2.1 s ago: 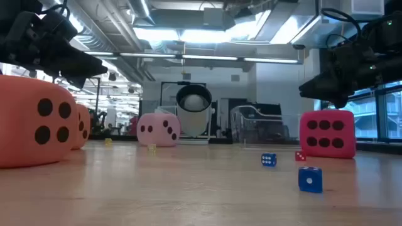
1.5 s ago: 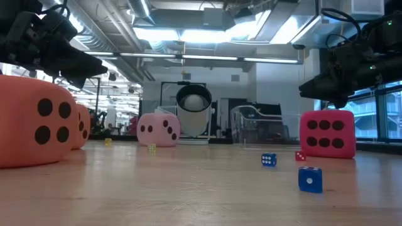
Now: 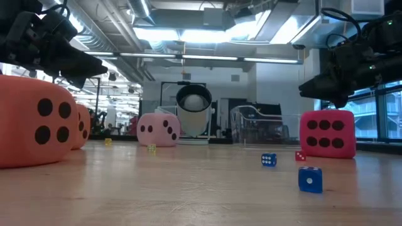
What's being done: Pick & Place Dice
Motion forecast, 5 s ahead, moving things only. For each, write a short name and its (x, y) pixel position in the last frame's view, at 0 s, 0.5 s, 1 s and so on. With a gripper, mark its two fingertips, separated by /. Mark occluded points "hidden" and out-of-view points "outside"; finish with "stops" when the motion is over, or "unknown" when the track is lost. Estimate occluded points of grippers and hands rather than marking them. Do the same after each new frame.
robot's left gripper: (103, 77)/(99, 72) (103, 77)/(99, 72) (104, 74)/(100, 69) (111, 56)/(109, 46) (114, 44)/(113, 34) (106, 46)/(106, 36) (107, 47)/(106, 36) (107, 48)/(107, 37) (102, 55)/(102, 46) stops
robot's right gripper: (298, 89)/(299, 94) (295, 72)/(297, 82) (295, 67)/(296, 77) (296, 53)/(296, 64) (284, 11)/(284, 21) (251, 37)/(250, 46) (257, 52)/(248, 64) (275, 87)/(259, 90) (307, 134)/(283, 131) (314, 150)/(289, 144) (309, 150)/(296, 148)

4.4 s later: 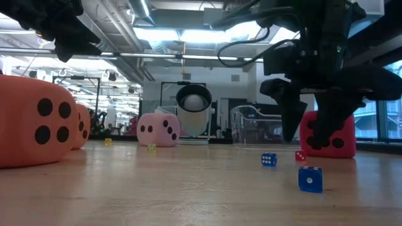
small red die: (300, 156) (300, 156) (300, 156) (300, 156) (300, 156) (300, 156) (300, 156) (300, 156) (300, 156) (290, 145) (257, 115)
robot's left gripper: (101, 56)/(100, 47) (101, 56)/(100, 46) (101, 56)/(100, 46) (101, 56)/(100, 46) (100, 56)/(99, 45) (100, 56)/(99, 45) (100, 56)/(99, 45) (100, 56)/(99, 45) (99, 55)/(98, 44) (99, 55)/(98, 44) (105, 47)/(104, 34)
robot's right gripper: (312, 148)/(286, 141) (311, 151)/(296, 147) (302, 149)/(295, 148) (296, 149)/(292, 148) (299, 159)/(296, 156) (308, 161)/(304, 158) (307, 161)/(304, 159) (306, 161)/(303, 159) (308, 166)/(306, 165) (297, 156)/(296, 155) (252, 113)/(253, 114)

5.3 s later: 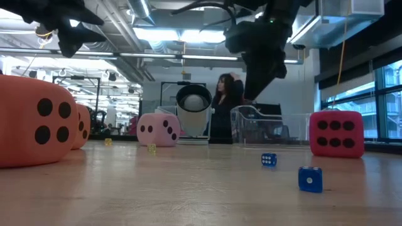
small red die: (247, 100) (266, 102) (284, 108) (294, 126) (300, 126) (307, 129) hidden hidden hidden hidden hidden
robot's right gripper: (247, 98)/(249, 99) (269, 88)/(271, 89) (283, 112)/(285, 113) (296, 128)/(298, 128) (305, 128)/(307, 128) (304, 129)/(309, 128) (303, 129)/(312, 127) (293, 105)/(300, 106) (312, 89)/(318, 90) (319, 69)/(324, 71) (339, 73)/(335, 72)

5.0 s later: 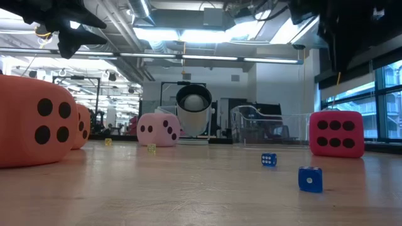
large hot pink foam die: (336, 134) (335, 133) (334, 131) (333, 131) (333, 131) (329, 126) (310, 101) (292, 75) (282, 69) (287, 90) (291, 112)
robot's right gripper: (339, 73)/(335, 72) (334, 100)/(332, 93) (338, 119)/(335, 106) (326, 136)/(327, 121) (327, 136)/(328, 126) (331, 132)/(332, 124) (328, 116)/(330, 111) (302, 67)/(304, 65) (273, 51)/(276, 49) (286, 73)/(287, 72) (289, 103)/(288, 102)

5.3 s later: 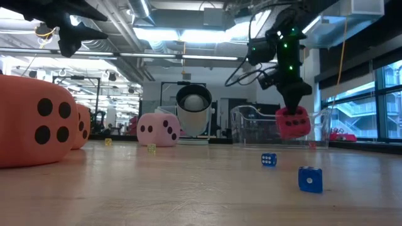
large hot pink foam die: (293, 122) (291, 127) (294, 128) (297, 129) (300, 131) stops
robot's left gripper: (108, 40)/(108, 26) (108, 40)/(108, 26) (108, 40)/(108, 26) (108, 40)/(108, 26) (108, 40)/(108, 26) (107, 39)/(106, 24) (107, 40)/(107, 25) (97, 60)/(99, 48) (86, 61)/(90, 45) (84, 61)/(87, 45) (83, 64)/(87, 48)
robot's right gripper: (291, 114)/(289, 112) (291, 119)/(290, 117) (291, 119)/(290, 117) (297, 121)/(296, 118) (300, 117)/(301, 110) (261, 76)/(270, 78) (258, 38)/(264, 48) (264, 43)/(271, 56) (273, 69)/(281, 86) (275, 89)/(284, 107) (276, 137)/(289, 142)

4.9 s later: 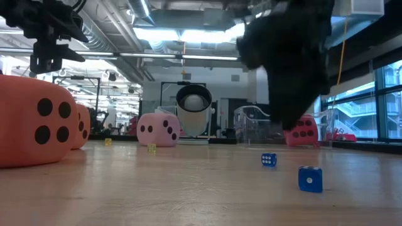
small blue die: (269, 159) (269, 159) (270, 159) (272, 159) (274, 159) (273, 159) hidden hidden hidden hidden (285, 82)
robot's right gripper: (273, 124)/(285, 131) (258, 134)/(273, 140) (259, 146)/(272, 148) (269, 162)/(280, 162) (270, 162)/(274, 162) (269, 162)/(271, 162) (291, 153)/(293, 154) (296, 83)/(297, 85) (286, 70)/(288, 71) (282, 78)/(284, 79) (283, 84)/(285, 85)

